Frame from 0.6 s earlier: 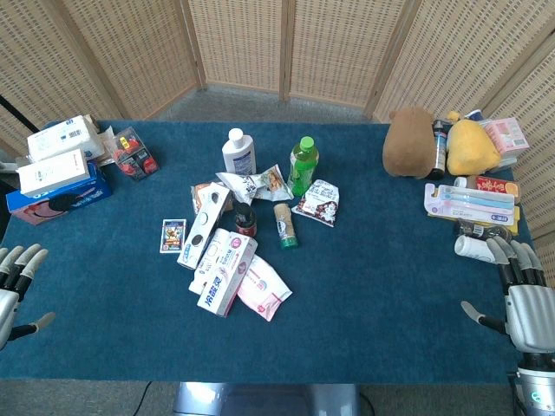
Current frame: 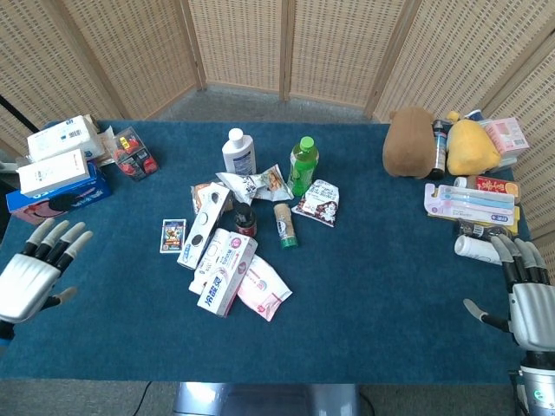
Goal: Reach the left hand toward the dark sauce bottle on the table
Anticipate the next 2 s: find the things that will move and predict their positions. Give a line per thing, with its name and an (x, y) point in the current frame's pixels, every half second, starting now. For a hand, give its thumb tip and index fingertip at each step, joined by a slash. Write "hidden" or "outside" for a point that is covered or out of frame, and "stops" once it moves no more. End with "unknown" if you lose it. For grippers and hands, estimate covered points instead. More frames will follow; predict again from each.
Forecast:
left robot hand: (76, 289)/(92, 232) (131, 234)/(161, 210) (185, 225)/(217, 211) (204, 227)/(233, 218) (211, 229)/(235, 221)
right robot hand: (465, 300)/(493, 237) (474, 296)/(506, 233) (482, 293)/(519, 231) (487, 291)/(528, 229) (487, 291)/(528, 229)

